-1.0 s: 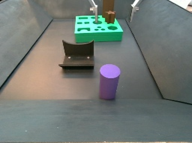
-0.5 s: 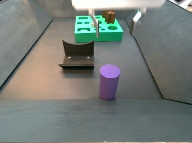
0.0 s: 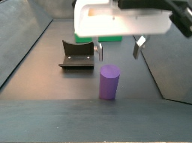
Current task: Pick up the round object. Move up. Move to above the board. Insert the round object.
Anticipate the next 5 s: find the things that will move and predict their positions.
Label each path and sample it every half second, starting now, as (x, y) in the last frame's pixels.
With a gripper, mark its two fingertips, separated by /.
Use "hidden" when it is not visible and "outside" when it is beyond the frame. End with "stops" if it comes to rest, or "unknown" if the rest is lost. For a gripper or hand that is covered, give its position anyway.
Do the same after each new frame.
purple cylinder: (109, 82) (108, 82) (107, 82) (106, 82) (105, 81) (105, 74) (107, 61) (110, 43) (111, 24) (109, 9) (108, 2)
gripper: (103, 59)/(133, 57) (99, 68)/(129, 66) (91, 79)/(121, 77) (99, 78)/(112, 77) (98, 77)/(111, 75) (98, 72)/(111, 71) (99, 58)/(113, 57) (101, 38)/(117, 37) (103, 13)/(121, 12) outside outside

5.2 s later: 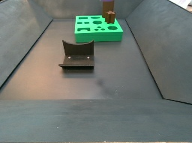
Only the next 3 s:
purple cylinder: (107, 0) hidden hidden hidden (98, 2) (97, 5) (97, 10)
gripper: outside outside outside outside outside outside (94, 5)/(101, 6)

